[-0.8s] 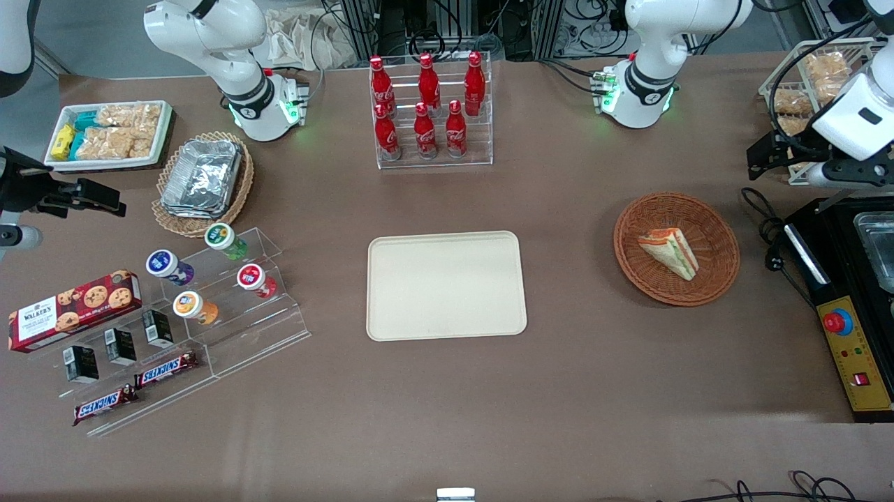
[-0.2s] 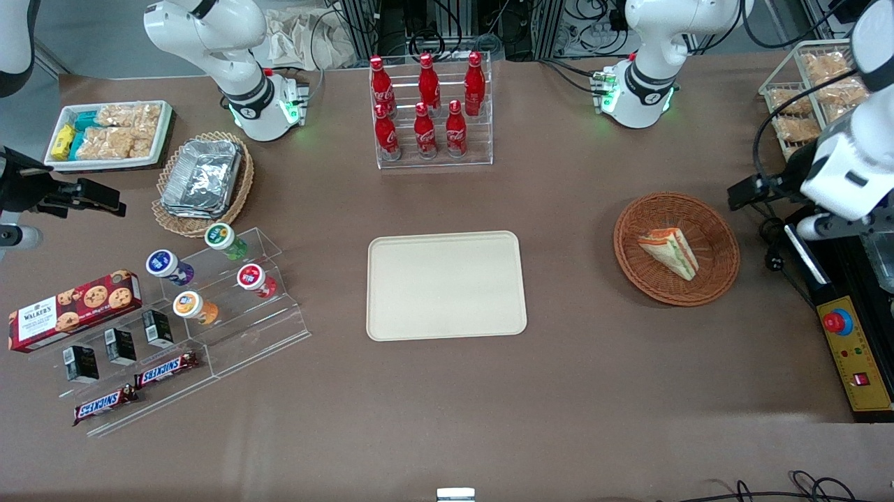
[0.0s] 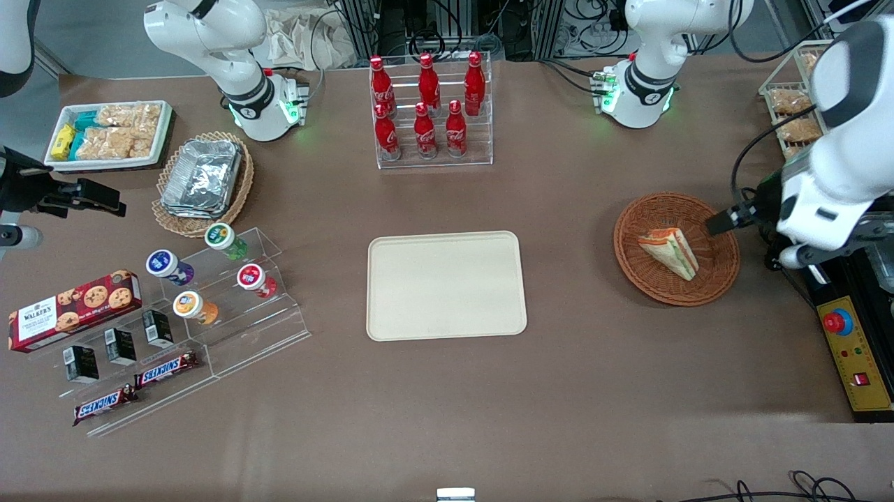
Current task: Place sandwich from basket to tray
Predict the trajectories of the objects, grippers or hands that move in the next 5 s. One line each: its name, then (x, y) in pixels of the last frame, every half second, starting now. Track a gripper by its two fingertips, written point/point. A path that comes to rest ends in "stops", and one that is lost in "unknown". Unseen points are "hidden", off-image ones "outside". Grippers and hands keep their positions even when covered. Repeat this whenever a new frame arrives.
triangular sandwich: (672, 252) (672, 252) (672, 252) (672, 252) (678, 253) (718, 250) (692, 258) (620, 271) (533, 288) (506, 296) (505, 296)
gripper: (710, 232)/(757, 214) (670, 260)/(693, 229) (665, 250)/(684, 221) (660, 253)/(674, 233) (664, 253)/(671, 242) (706, 246)/(713, 238) (722, 242)/(733, 236) (604, 248)/(616, 246) (512, 271)/(522, 270) (498, 282)/(508, 281) (490, 287)/(515, 284)

